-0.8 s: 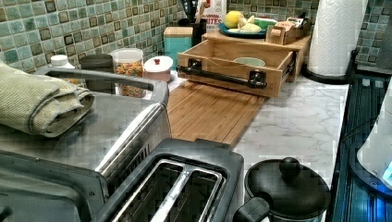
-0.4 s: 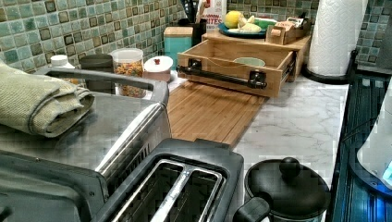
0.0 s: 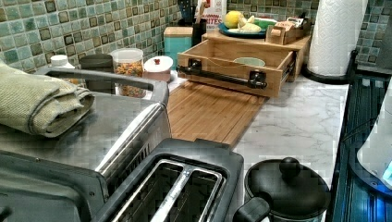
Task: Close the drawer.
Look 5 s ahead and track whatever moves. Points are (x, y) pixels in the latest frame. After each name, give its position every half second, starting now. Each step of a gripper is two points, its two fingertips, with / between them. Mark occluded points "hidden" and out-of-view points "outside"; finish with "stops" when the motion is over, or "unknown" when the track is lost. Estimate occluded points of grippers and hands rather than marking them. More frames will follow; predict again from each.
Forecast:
wooden drawer with black handle: (236, 66) (236, 66) (236, 66) (236, 66) (236, 66) (236, 66) (236, 66) (240, 62) (245, 58) (250, 54) (252, 53)
black robot gripper: (187, 10)/(190, 10) (188, 29)/(192, 28) (183, 55)/(187, 54) (182, 78)/(185, 77) (194, 92)/(198, 91) (205, 99)/(209, 99) (208, 92)/(212, 91) (217, 84)/(222, 84) (223, 79)/(227, 78) (229, 74)/(233, 73) (232, 71)/(235, 71)

